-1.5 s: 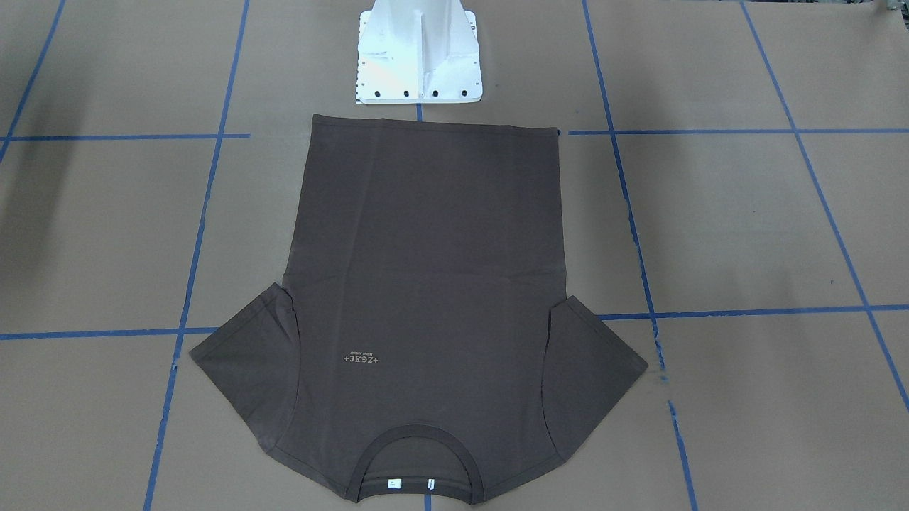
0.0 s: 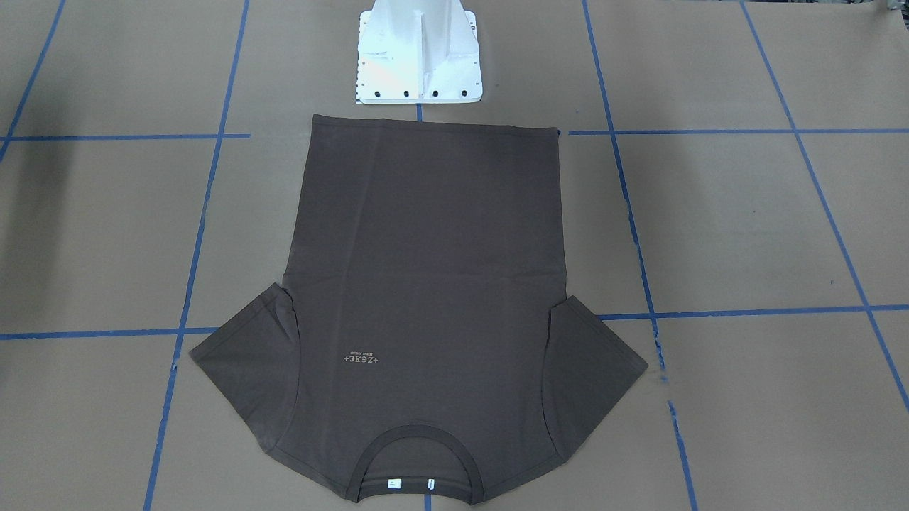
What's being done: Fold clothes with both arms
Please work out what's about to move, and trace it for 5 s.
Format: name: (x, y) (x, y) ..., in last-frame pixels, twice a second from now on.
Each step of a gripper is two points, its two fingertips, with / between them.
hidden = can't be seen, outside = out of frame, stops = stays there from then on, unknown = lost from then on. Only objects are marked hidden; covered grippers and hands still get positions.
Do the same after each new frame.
robot's right gripper: outside outside (85, 325)/(20, 335) (213, 366)/(174, 368) (220, 365)/(184, 366) (220, 365)/(185, 365) (221, 364)/(186, 364) (217, 366)/(194, 365) (219, 369)/(219, 369) (267, 365)/(267, 365) (302, 366)/(302, 366)

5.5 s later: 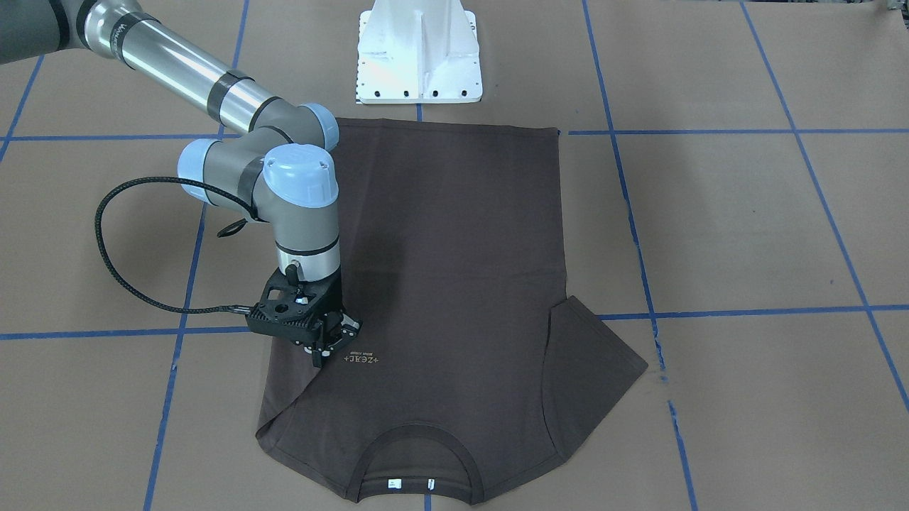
robot's left gripper: outside outside outside/(837, 235) (777, 325)/(723, 312) (685, 360)/(661, 358) (664, 374)/(642, 373) (661, 376)/(638, 375) (654, 372)/(631, 371) (649, 369)/(628, 368) (631, 370)/(630, 370) (587, 372)/(586, 372)
robot's right gripper: (321, 363)/(321, 363) (342, 362)/(313, 358) (270, 352)/(205, 354) (46, 334)/outside outside stops

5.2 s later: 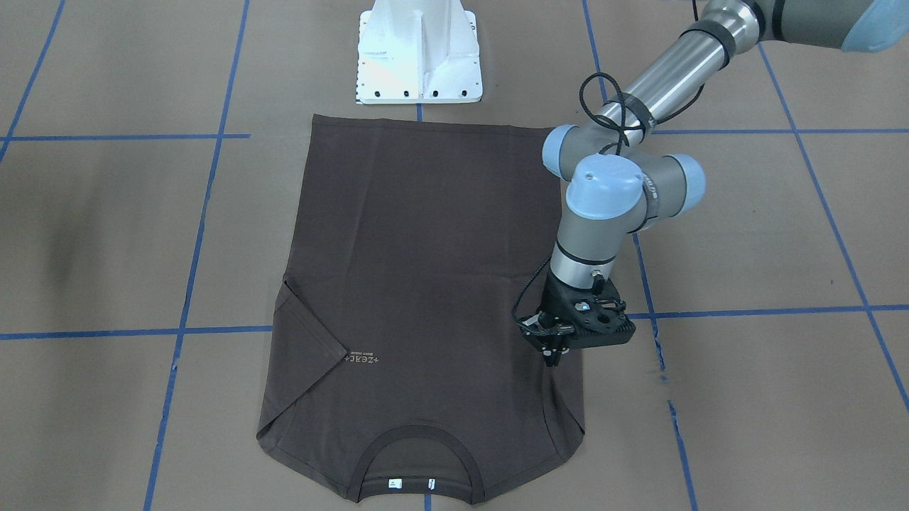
robot's left gripper: (552, 363)/(551, 364) (529, 355)/(528, 356) (547, 344)/(509, 344) (570, 302)/(516, 297) (565, 242)/(516, 232) (563, 179)/(519, 171) (563, 148)/(524, 144) (561, 136)/(528, 134) (560, 134)/(531, 133) (552, 135)/(536, 134) (549, 134)/(537, 134)
robot's right gripper: outside outside outside (141, 253)/(77, 260) (269, 163)/(219, 162) (311, 110)/(269, 108) (322, 97)/(282, 96) stops

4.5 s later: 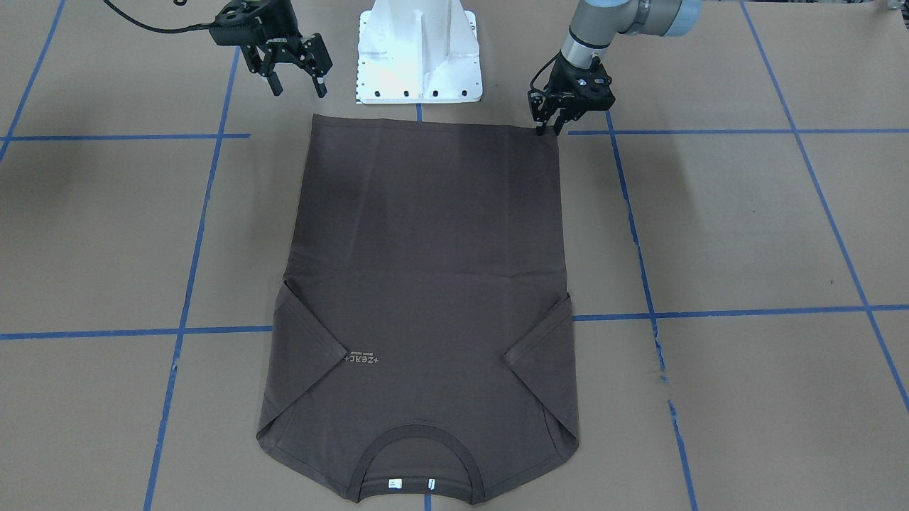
dark brown t-shirt: (425, 312) (425, 312) (425, 312) (425, 312) (425, 312) (425, 312) (425, 311) (425, 303) (428, 246) (432, 232) (437, 268)
robot's left gripper: (552, 135)/(537, 135) (549, 134)/(537, 134) (541, 131)/(540, 131) (539, 131)/(537, 131) (536, 130)/(535, 130) (536, 130)/(534, 130) (536, 130)/(535, 130) (529, 102)/(528, 102) (522, 19)/(521, 19) (529, 56)/(528, 55) (570, 156)/(568, 156)
robot's right gripper: (322, 96)/(282, 95) (322, 98)/(288, 94) (321, 101)/(291, 97) (331, 113)/(310, 108) (327, 122)/(306, 115) (325, 122)/(307, 115) (317, 121)/(316, 121) (313, 111)/(312, 111) (284, 41)/(283, 41) (277, 72)/(277, 71) (278, 167)/(277, 166)

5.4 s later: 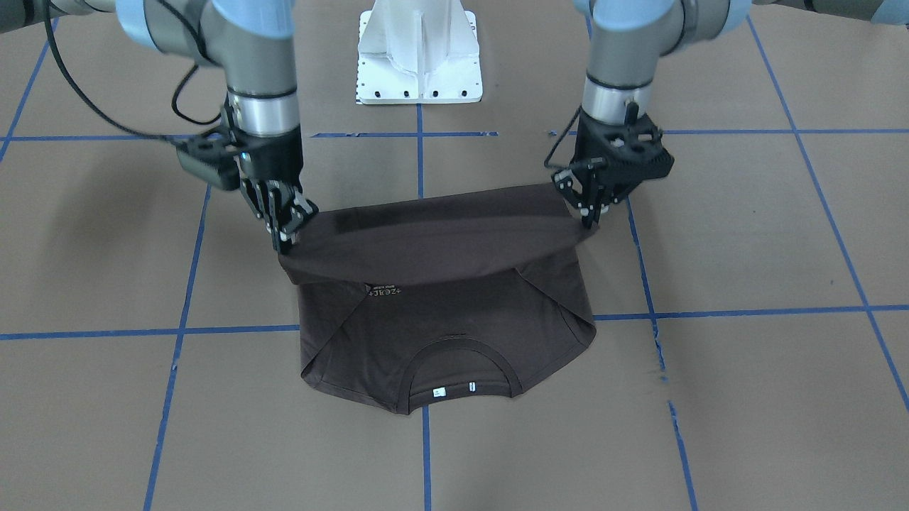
dark brown t-shirt: (442, 295) (442, 297) (443, 299) (443, 299) (443, 299) (443, 299) (443, 299) (443, 299) (443, 299) (470, 319) (506, 346)
robot's left gripper: (590, 227)/(588, 227) (588, 303)/(586, 303) (590, 316)/(588, 317) (609, 303)/(574, 302) (611, 243)/(565, 236) (576, 218)/(554, 216) (565, 209)/(546, 207) (565, 205)/(548, 203) (555, 202)/(554, 202) (597, 232)/(596, 231) (665, 360)/(664, 360)
robot's right gripper: (284, 251)/(284, 251) (304, 320)/(303, 319) (298, 338)/(297, 337) (299, 344)/(269, 333) (304, 332)/(252, 317) stops

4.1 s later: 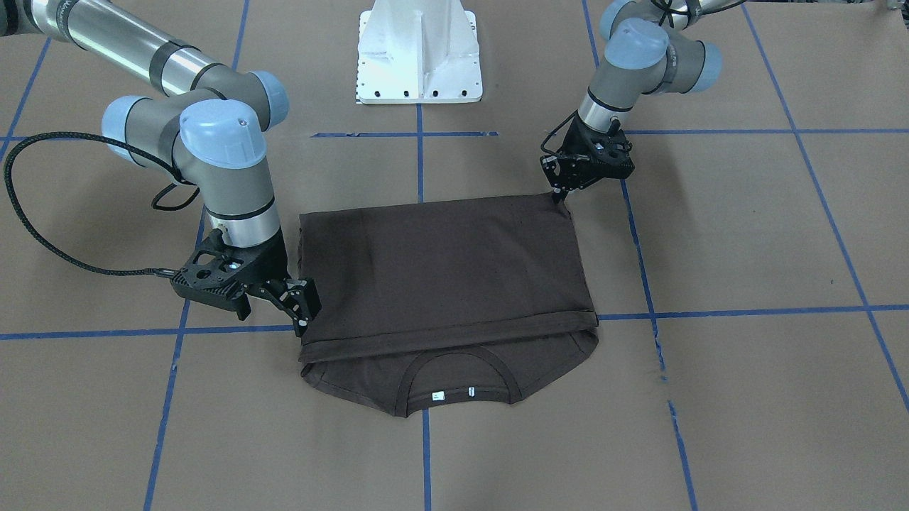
dark brown t-shirt: (443, 299) (479, 326) (515, 353) (551, 380) (552, 380) (552, 380) (552, 380) (552, 380) (552, 380) (552, 380) (535, 367)
robot's left gripper: (556, 203)/(556, 203) (625, 257)/(624, 257) (671, 396)/(670, 396) (721, 455)/(709, 455) (722, 418)/(668, 412) (718, 410)/(658, 401) (715, 407)/(654, 399) (715, 406)/(655, 398) (718, 405)/(658, 397) (718, 404)/(659, 396) (700, 398)/(642, 389)
robot's right gripper: (301, 332)/(249, 317) (302, 331)/(250, 316) (309, 329)/(257, 314) (322, 324)/(271, 309) (387, 329)/(340, 313) (428, 340)/(387, 326) (435, 339)/(401, 328) (431, 342)/(398, 332) (434, 347)/(402, 338) (420, 345)/(414, 344) (417, 330)/(416, 330)

